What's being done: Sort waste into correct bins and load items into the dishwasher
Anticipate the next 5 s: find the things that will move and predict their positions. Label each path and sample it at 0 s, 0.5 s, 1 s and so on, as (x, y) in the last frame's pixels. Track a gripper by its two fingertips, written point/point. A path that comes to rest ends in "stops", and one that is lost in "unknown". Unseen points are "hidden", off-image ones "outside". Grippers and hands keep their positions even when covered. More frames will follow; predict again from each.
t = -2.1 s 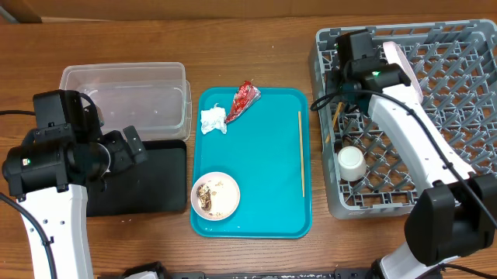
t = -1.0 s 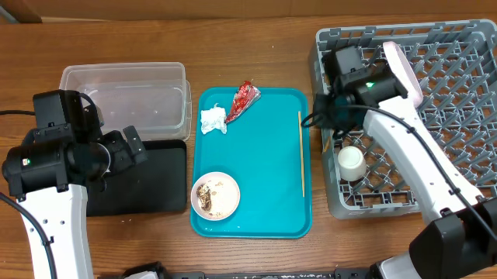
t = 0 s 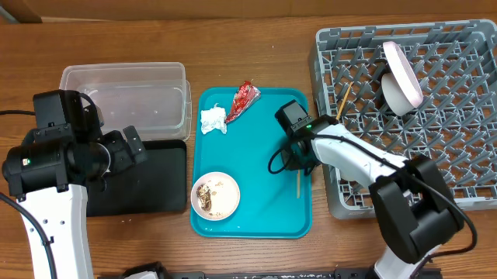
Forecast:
wooden chopstick: (300, 154) (301, 116) (314, 79) (346, 72) (337, 91) stops
robot's right gripper: (297, 160)/(305, 159) (300, 163)/(301, 163) (327, 75)/(328, 75) (344, 82)/(347, 82) (332, 82)/(353, 79) (315, 99)/(366, 85) (335, 111)/(388, 100) (393, 81)/(457, 80) (377, 146)/(429, 145) (372, 158)/(418, 158) (368, 152)/(411, 152)

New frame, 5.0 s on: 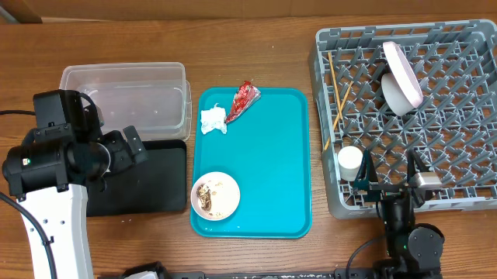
red foil wrapper: (243, 101) (243, 101) (243, 101) (243, 101) (243, 101) (243, 101) hidden hidden hidden (253, 82) (206, 93)
robot's left gripper: (100, 169)/(142, 148) (100, 169)/(142, 148) (100, 169)/(142, 148) (91, 170)/(135, 151) (106, 170)/(147, 149) (186, 143)/(228, 143) (229, 117)/(264, 120) (232, 105)/(258, 108) (239, 118)/(240, 118) (238, 100)/(238, 100) (155, 102)/(155, 102)

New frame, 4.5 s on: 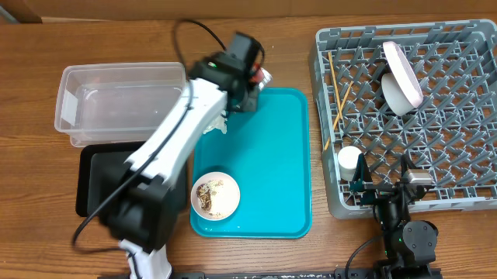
red foil wrapper: (253, 82) (206, 93) (159, 105) stops
crumpled white tissue: (214, 120) (214, 120) (214, 120) (214, 120) (214, 120) (213, 115) (204, 109) (161, 116) (144, 119) stops
robot's left gripper: (238, 100)/(238, 100) (155, 102)/(155, 102) (153, 101)/(164, 85) (172, 93)/(193, 80) (214, 112)/(242, 114) (214, 121)/(215, 121) (201, 92)/(201, 92) (143, 101)/(164, 93) (182, 117)/(213, 114) (232, 179)/(259, 183) (236, 199)/(244, 200)

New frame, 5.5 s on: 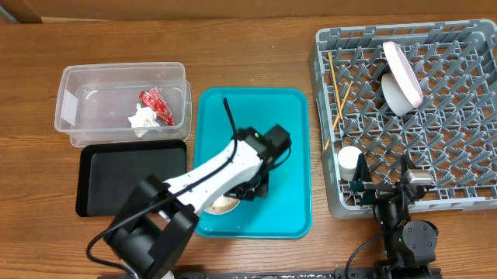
small pale pink bowl: (217, 190) (176, 164) (152, 165) (142, 161) (141, 156) (141, 156) (142, 158) (166, 156) (225, 130) (291, 98) (340, 80)
rice and food scraps: (215, 192) (174, 167) hidden hidden (138, 188) (134, 184) stops
robot's left gripper: (241, 195)/(241, 195) (200, 156)/(200, 156) (163, 154)/(163, 154) (153, 161)/(153, 161) (148, 157)/(148, 157) (149, 157)/(149, 157) (150, 159)/(150, 159) (169, 158)/(169, 158) (254, 108)/(254, 108) (335, 85)/(335, 85) (347, 74)/(350, 72)

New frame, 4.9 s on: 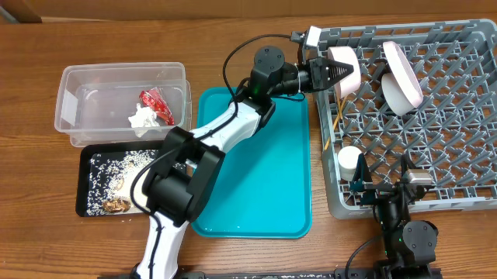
small pale pink bowl: (343, 72) (348, 66) (349, 62) (349, 61) (349, 61) (349, 61) (348, 60) (346, 58) (344, 56) (346, 59) (360, 61)
robot's left gripper: (350, 69)/(351, 69) (349, 77)/(350, 77) (351, 74)/(353, 73) (336, 65)/(352, 61) (332, 44)/(347, 55) (338, 57)/(350, 73) (341, 65)/(351, 82) (340, 73)/(346, 87) (345, 81)/(345, 81) (356, 77)/(356, 77) (368, 66)/(368, 66)

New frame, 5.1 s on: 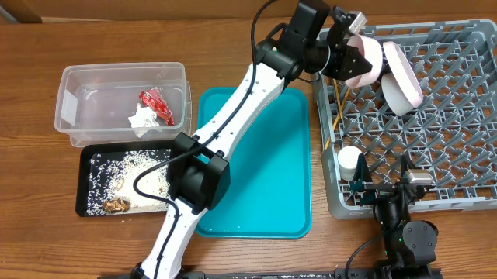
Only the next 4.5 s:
small pale pink bowl: (363, 61) (374, 73) (374, 80) (373, 88) (373, 94) stops
robot's left gripper: (372, 66)/(372, 66) (376, 76)/(376, 76) (361, 75)/(363, 74) (354, 80)/(359, 77) (355, 72)/(366, 70) (333, 97)/(361, 92) (340, 73)/(365, 82) (338, 85)/(360, 94) (347, 92)/(360, 96) (345, 97)/(358, 101)

